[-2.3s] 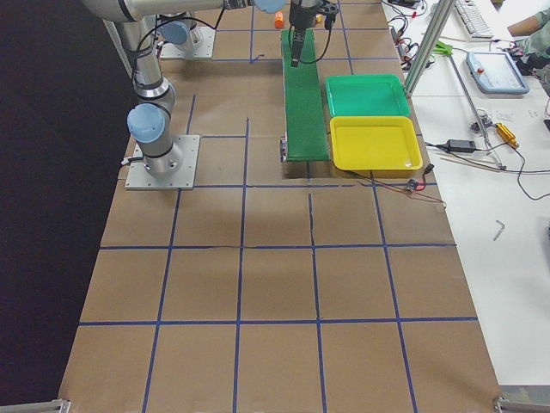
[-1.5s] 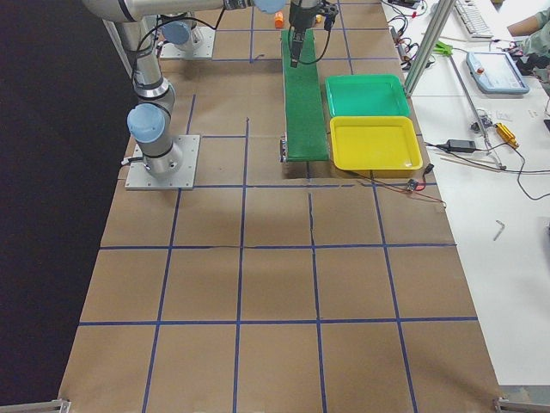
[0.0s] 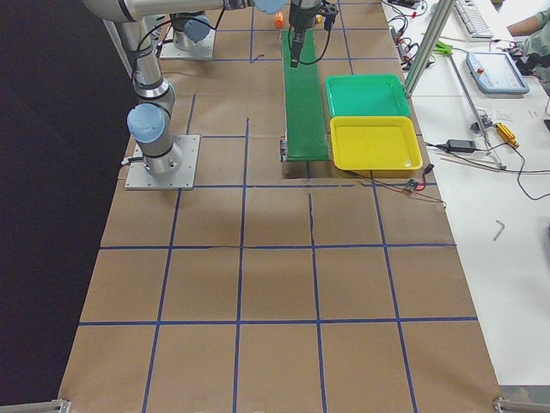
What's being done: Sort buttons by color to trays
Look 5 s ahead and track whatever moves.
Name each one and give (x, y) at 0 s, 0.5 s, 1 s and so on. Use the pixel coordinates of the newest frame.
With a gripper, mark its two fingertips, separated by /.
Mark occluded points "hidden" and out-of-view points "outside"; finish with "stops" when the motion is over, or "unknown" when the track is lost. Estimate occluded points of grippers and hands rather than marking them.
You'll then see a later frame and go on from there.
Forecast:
orange cylinder: (278, 20) (278, 20) (278, 20) (279, 20) (280, 21) hidden hidden hidden hidden hidden (297, 52)
robot's left gripper: outside (289, 7)/(273, 5) (289, 17)/(274, 15) (285, 23)/(270, 20) (282, 21)/(274, 20) (292, 11)/(283, 9) (298, 22)/(289, 20) (298, 33)/(289, 31) (303, 29)/(286, 27) (303, 10)/(288, 12) (307, 3)/(297, 9)
robot's right gripper: (297, 50)/(294, 67) (297, 50)/(294, 67) (297, 50)/(294, 67) (297, 51)/(294, 67) (297, 51)/(294, 67) (297, 51)/(294, 67) (296, 51)/(294, 67) (289, 54)/(296, 72) (278, 55)/(296, 69) (268, 53)/(292, 60) (274, 58)/(298, 60)

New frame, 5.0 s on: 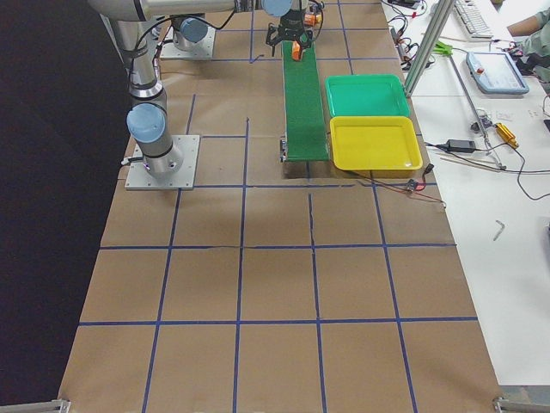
orange cylinder: (297, 52) (298, 57) (299, 65) (300, 73) (302, 80) (303, 88) (303, 95) (304, 102) (305, 110) (306, 121) (307, 131)
orange cylinder: (311, 19) (311, 19) (310, 19) (309, 20) (309, 21) (309, 19) (311, 16) hidden hidden (295, 52) (295, 58)
robot's left gripper: (308, 3)/(297, 9) (309, 9)/(301, 15) (307, 14)/(300, 21) (305, 19)/(300, 26) (303, 24)/(299, 29) (306, 16)/(301, 20) (309, 18)/(301, 21) (303, 38)/(294, 38) (300, 42)/(287, 41) (305, 27)/(288, 28) (305, 12)/(289, 13)
robot's right gripper: (274, 58)/(298, 60) (283, 65)/(306, 63) (282, 63)/(305, 61) (279, 62)/(303, 61) (279, 62)/(303, 61) (275, 64)/(299, 64) stops

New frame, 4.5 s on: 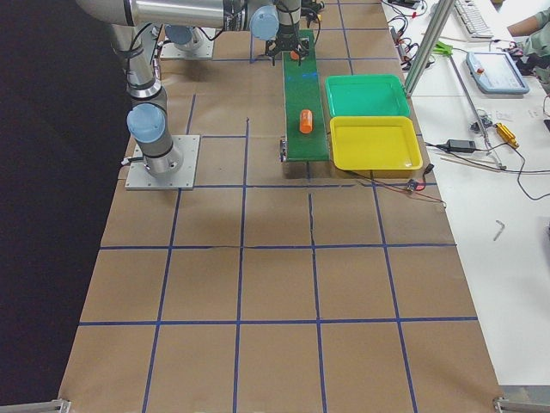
orange cylinder: (306, 121) (307, 131) (307, 140) (308, 157) (309, 177) (310, 191) stops
orange cylinder: (295, 52) (295, 58) (296, 64) (297, 70) (298, 77) (299, 84) (300, 94) (300, 102) (300, 111) (301, 121) (302, 130)
yellow push button: hidden hidden hidden hidden hidden hidden hidden (297, 46) (297, 50) (297, 57) (298, 63)
robot's left gripper: (305, 26)/(289, 27) (304, 11)/(289, 13) (304, 10)/(288, 11) (301, 17)/(286, 17) (298, 18)/(292, 18) (302, 14)/(295, 14) (304, 29)/(296, 28) (298, 43)/(290, 42) (304, 34)/(291, 34) (313, 12)/(300, 16) (317, 5)/(309, 11)
robot's right gripper: (274, 65)/(298, 65) (273, 65)/(297, 66) (276, 60)/(299, 61) (280, 57)/(303, 56) (281, 52)/(305, 52) (282, 57)/(306, 58) (281, 58)/(306, 59) (281, 58)/(305, 59) (280, 58)/(304, 59) (280, 58)/(304, 58) (284, 59)/(307, 60)

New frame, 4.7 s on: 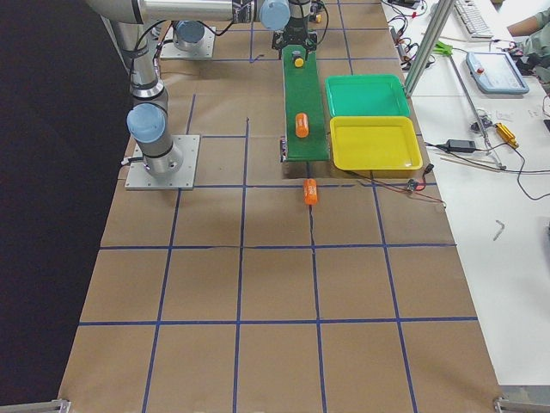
orange cylinder: (302, 125) (302, 133) (303, 142) (298, 153) (280, 168) (266, 178) (260, 177) (255, 176) stops
yellow push button: (297, 59) (298, 66) (299, 72) (300, 80) (301, 90) (307, 99) (323, 106) (339, 112) (344, 120) (348, 129) (352, 138)
yellow push button: (318, 17) hidden hidden hidden hidden hidden hidden hidden hidden hidden (299, 73)
robot's left gripper: (315, 6)/(305, 11) (316, 8)/(309, 15) (312, 17)/(307, 22) (310, 13)/(307, 16) (305, 17)/(300, 18) (298, 32)/(292, 32) (302, 33)/(288, 33) (306, 10)/(291, 13) outside/(294, 4) (303, 3)/(295, 10) (302, 8)/(296, 15)
robot's right gripper: (280, 58)/(304, 59) (288, 60)/(310, 60) (290, 65)/(311, 64) (290, 75)/(310, 73) (289, 92)/(308, 91) (299, 99)/(307, 99) (308, 99)/(316, 98) (333, 116)/(341, 114) (350, 137)/(358, 136) (341, 127)/(361, 125) (319, 85)/(341, 85)

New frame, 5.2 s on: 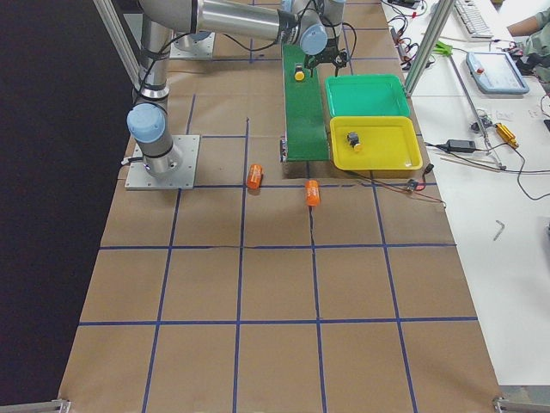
yellow push button: (299, 73) (300, 80) (300, 87) (301, 94) (309, 102) (334, 111) (359, 119) (374, 131) (379, 137) stops
robot's left gripper: (301, 10)/(297, 16) (301, 8)/(297, 10) (306, 17)/(300, 18) (302, 37)/(296, 37) (302, 35)/(290, 35) (314, 16)/(298, 16) (322, 9)/(306, 7) (320, 10)/(306, 6) (314, 12)/(302, 8) (311, 11)/(306, 10) (309, 7)/(303, 6)
robot's right gripper: (312, 76)/(334, 76) (297, 71)/(318, 71) (290, 80)/(311, 80) (291, 94)/(311, 93) (304, 99)/(311, 98) (313, 99)/(321, 98) (348, 114)/(356, 111) (376, 132)/(383, 129) (368, 127)/(385, 122) (337, 106)/(361, 104) (302, 98)/(326, 100)

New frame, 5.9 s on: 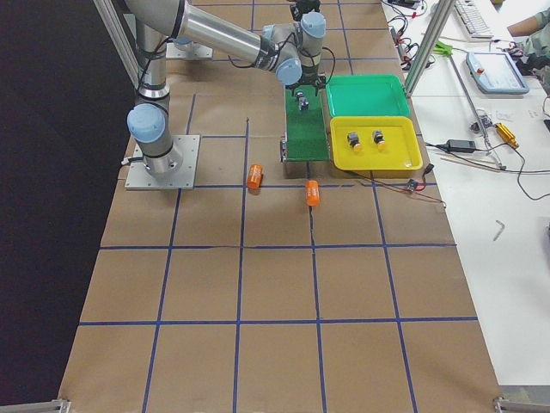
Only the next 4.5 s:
green push button: (302, 102) (307, 106) (311, 111) (315, 116) (329, 106) (343, 96) (350, 94) stops
green push button: hidden hidden hidden hidden hidden (297, 73) (298, 78) (299, 85) (300, 94) (300, 100)
robot's left gripper: (302, 34)/(295, 33) (298, 47)/(291, 46) (302, 36)/(284, 38) (291, 4)/(279, 11) outside outside outside stops
robot's right gripper: (293, 97)/(314, 96) (294, 107)/(314, 105) (298, 120)/(311, 119) (312, 116)/(321, 115) (334, 98)/(342, 96) (342, 94)/(350, 92) (332, 85)/(353, 80) (311, 77)/(333, 76) (294, 87)/(315, 88) (289, 99)/(310, 100)

